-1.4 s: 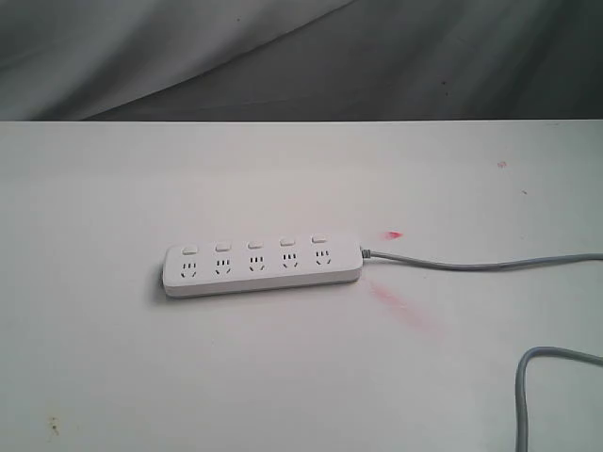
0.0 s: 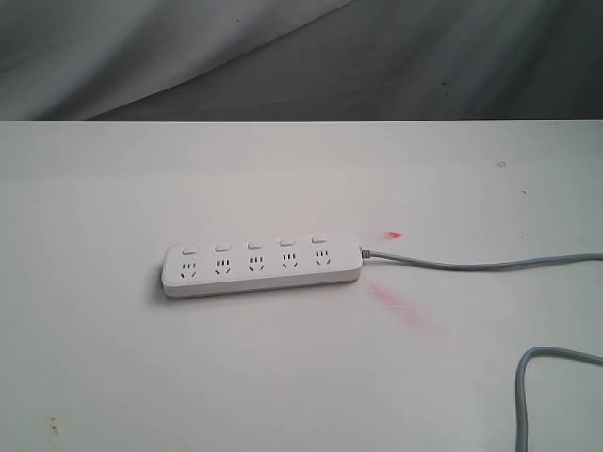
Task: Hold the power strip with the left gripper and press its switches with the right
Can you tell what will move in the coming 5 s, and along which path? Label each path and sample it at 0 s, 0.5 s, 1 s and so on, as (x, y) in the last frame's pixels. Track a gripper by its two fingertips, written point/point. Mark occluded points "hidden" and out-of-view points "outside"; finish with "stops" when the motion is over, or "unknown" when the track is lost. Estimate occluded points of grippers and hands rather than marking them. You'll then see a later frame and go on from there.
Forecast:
robot's left gripper: outside (18, 155)/(18, 155) (82, 198)/(82, 198) (118, 232)/(121, 252) (120, 231)/(130, 288) (124, 229)/(139, 291) (138, 232)/(154, 291) (146, 237)/(161, 294) (145, 246)/(156, 306) (143, 250)/(152, 296) (144, 250)/(153, 295)

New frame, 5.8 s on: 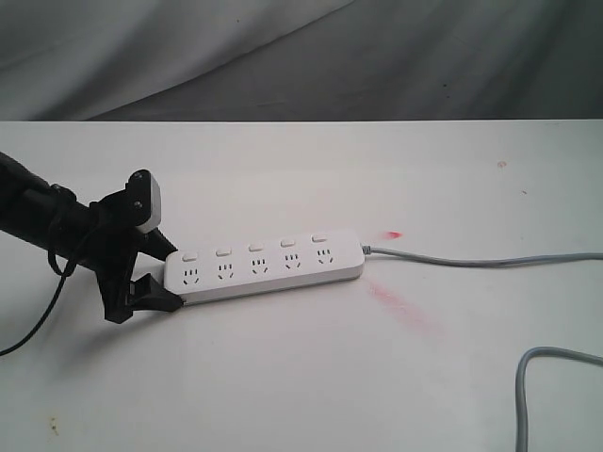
robot's right gripper: outside outside outside (496, 235)/(496, 235) (389, 163)/(389, 163) (318, 174)/(318, 174) (250, 206)/(250, 206) (200, 209)/(201, 208) (187, 235)/(196, 208) (182, 242)/(189, 214) (175, 251)/(182, 222)

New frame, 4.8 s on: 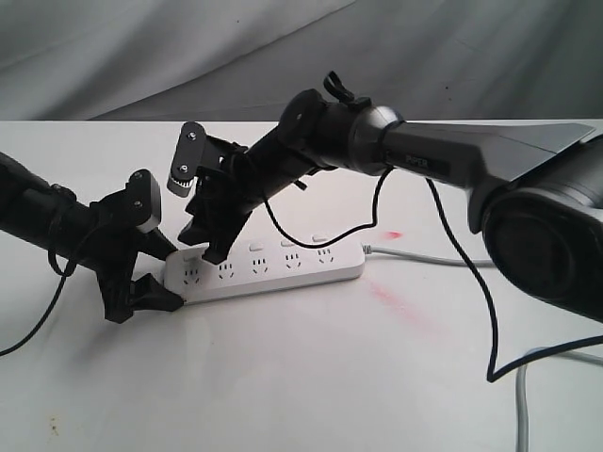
robot's right gripper: (179, 242)/(187, 213) (177, 254)/(184, 225) (180, 255)/(186, 227) (186, 259)/(192, 230) (186, 257)/(193, 229) (207, 232)/(212, 204) (222, 253)/(228, 225) (220, 244)/(226, 216) (219, 244)/(226, 217) (223, 246)/(228, 219) (217, 251)/(223, 223)

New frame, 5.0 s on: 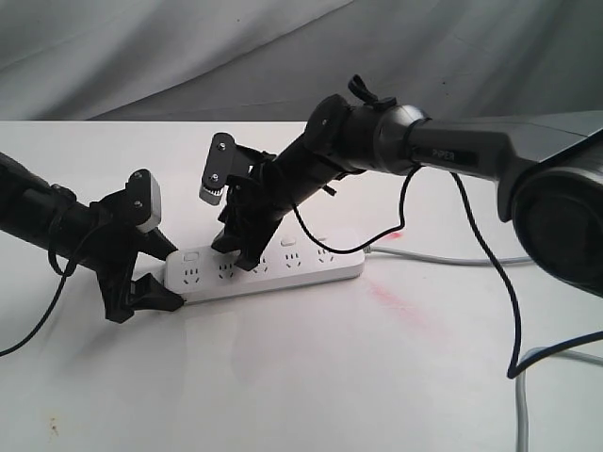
robot's right gripper: (217, 251)/(223, 223) (216, 256)/(224, 231) (228, 248)/(236, 223) (245, 236)/(250, 210) (246, 245)/(252, 219) (258, 244)/(264, 219) (257, 243)/(263, 218) (252, 246)/(258, 219) (249, 250)/(254, 223) (249, 252)/(254, 226) (249, 246)/(254, 219)

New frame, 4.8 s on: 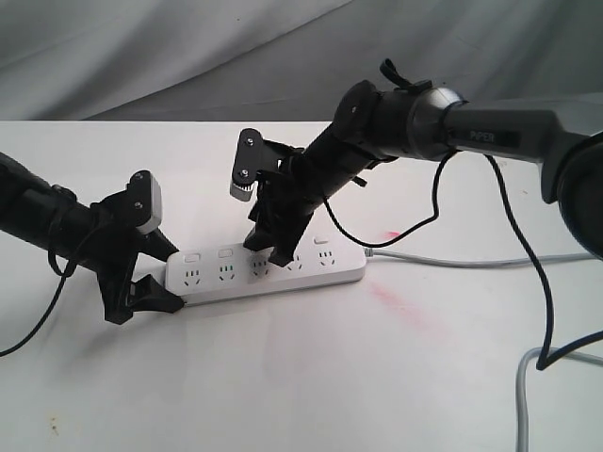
robot's right gripper: (249, 249)/(254, 222) (253, 247)/(257, 220) (250, 252)/(255, 225) (251, 254)/(258, 230) (251, 256)/(259, 232) (255, 263)/(265, 240) (272, 240)/(278, 214) (287, 234)/(293, 208) (286, 240)/(292, 214) (283, 242)/(290, 218) (287, 249)/(295, 224)

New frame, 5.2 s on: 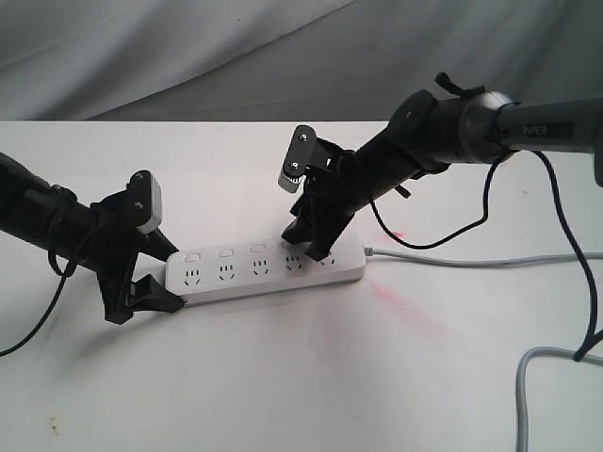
robot's right gripper: (288, 249)/(296, 225) (309, 228)/(316, 202) (312, 238)/(320, 212) (313, 239)/(321, 214) (316, 244)/(325, 220) (317, 242)/(327, 218) (328, 176)/(332, 162) (437, 160)/(437, 160) (526, 206)/(526, 206) (559, 199)/(559, 199) outside

